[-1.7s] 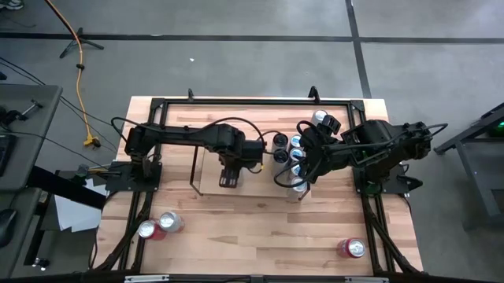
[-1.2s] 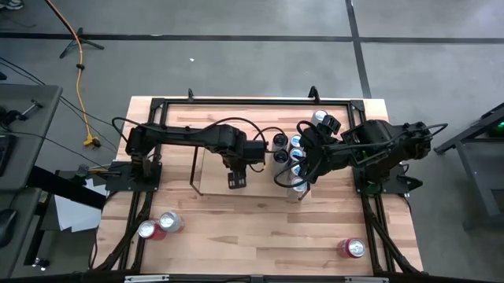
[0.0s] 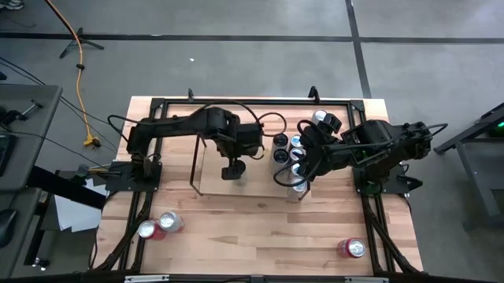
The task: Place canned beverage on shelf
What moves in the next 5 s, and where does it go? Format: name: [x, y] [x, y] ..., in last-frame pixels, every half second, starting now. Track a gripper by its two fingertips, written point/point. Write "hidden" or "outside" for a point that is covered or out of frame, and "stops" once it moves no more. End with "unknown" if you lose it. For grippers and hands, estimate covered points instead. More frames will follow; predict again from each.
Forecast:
silver can with black top: [239, 175] [239, 175] [239, 175] [239, 175] [239, 173] [240, 171] [240, 171] [241, 171] [246, 174] [256, 180] [262, 179]
robot's left gripper: [237, 150]/[237, 172] [242, 149]/[235, 172] [244, 151]/[237, 174] [244, 153]/[236, 175] [244, 150]/[238, 172] [248, 155]/[237, 175] [246, 155]/[237, 170] [243, 155]/[240, 165] [241, 155]/[244, 165] [254, 163]/[257, 174] [264, 166]/[265, 178]

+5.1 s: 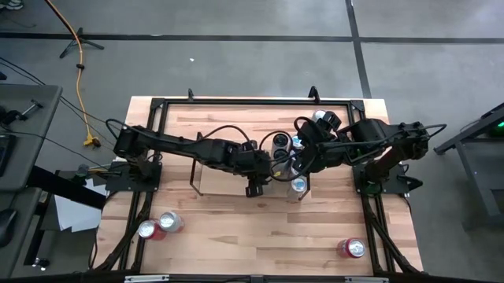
silver can with black top: [264, 178] [263, 177] [263, 177] [263, 177] [263, 177] [263, 177] [263, 177] [268, 176] [274, 175] [277, 177] [281, 178]
robot's left gripper: [264, 165]/[266, 178] [265, 165]/[265, 179] [267, 163]/[266, 180] [256, 148]/[255, 172] [245, 163]/[245, 184] [250, 171]/[250, 184] [253, 182]/[253, 182] [259, 181]/[259, 181] [263, 173]/[263, 173] [267, 174]/[267, 174] [270, 175]/[270, 175]

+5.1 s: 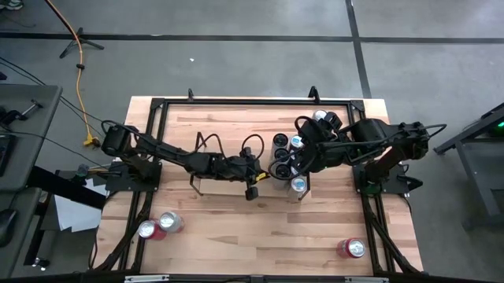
red soda can: [351, 248] [351, 248] [351, 248] [351, 248] hidden [351, 248] [350, 247] [348, 244] [346, 242] [344, 240] [341, 238]
robot's left gripper: [269, 175]/[269, 175] [244, 162]/[244, 162] [224, 165]/[224, 165] [223, 156]/[223, 157] [223, 148]/[224, 159] stops
robot's right gripper: [292, 146]/[303, 131] [292, 140]/[304, 125] [292, 144]/[303, 128] [307, 199]/[314, 181] [350, 245]/[364, 234] [349, 253]/[365, 246] [351, 253]/[368, 246] [346, 255]/[363, 249] [343, 249]/[360, 244] [335, 236]/[350, 231] [335, 239]/[350, 231]

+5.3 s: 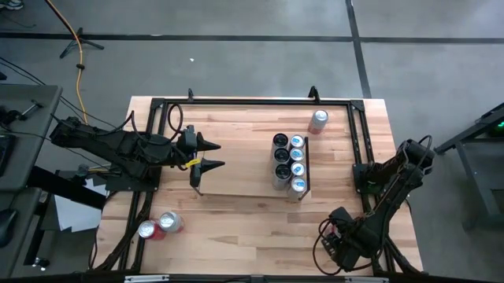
red soda can: [339, 237] [337, 236] [334, 235] [326, 230] [297, 213] [268, 196] [262, 187] [261, 180] stops
robot's left gripper: [221, 148]/[224, 161] [221, 148]/[224, 161] [221, 148]/[224, 161] [221, 148]/[224, 161] [220, 147]/[223, 158] [210, 140]/[210, 152] [206, 148]/[206, 161] stops
robot's right gripper: [336, 240]/[350, 231] [333, 241]/[353, 230] [329, 240]/[348, 231] [328, 237]/[346, 229] [328, 241]/[341, 231] [281, 214]/[287, 199] [244, 176]/[249, 161] [249, 180]/[256, 167] [254, 183]/[262, 168] stops

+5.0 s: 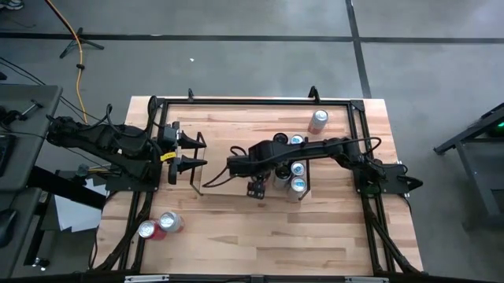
robot's left gripper: [206, 147]/[207, 160] [206, 147]/[207, 160] [206, 147]/[206, 160] [206, 147]/[206, 160] [206, 148]/[206, 161] [196, 138]/[197, 151] stops
robot's right gripper: [255, 184]/[259, 167] [256, 184]/[255, 166] [249, 182]/[248, 164] [245, 178]/[240, 161] [252, 185]/[243, 168] [241, 185]/[235, 167] [231, 181]/[229, 162] [239, 173]/[238, 154] [253, 185]/[245, 167] [261, 182]/[253, 165] [261, 182]/[253, 166]

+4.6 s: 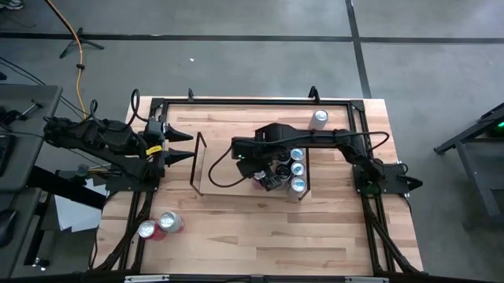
red soda can: [261, 177] [260, 177] [259, 175] [258, 166] [258, 158] [258, 152] stops
robot's right gripper: [261, 182]/[252, 166] [262, 182]/[254, 167] [261, 183]/[254, 167] [252, 169]/[255, 155] [251, 152]/[261, 142] [251, 152]/[263, 143] [248, 152]/[261, 142] [248, 152]/[260, 142] [247, 150]/[262, 138] [246, 143]/[261, 133] [234, 139]/[249, 129]

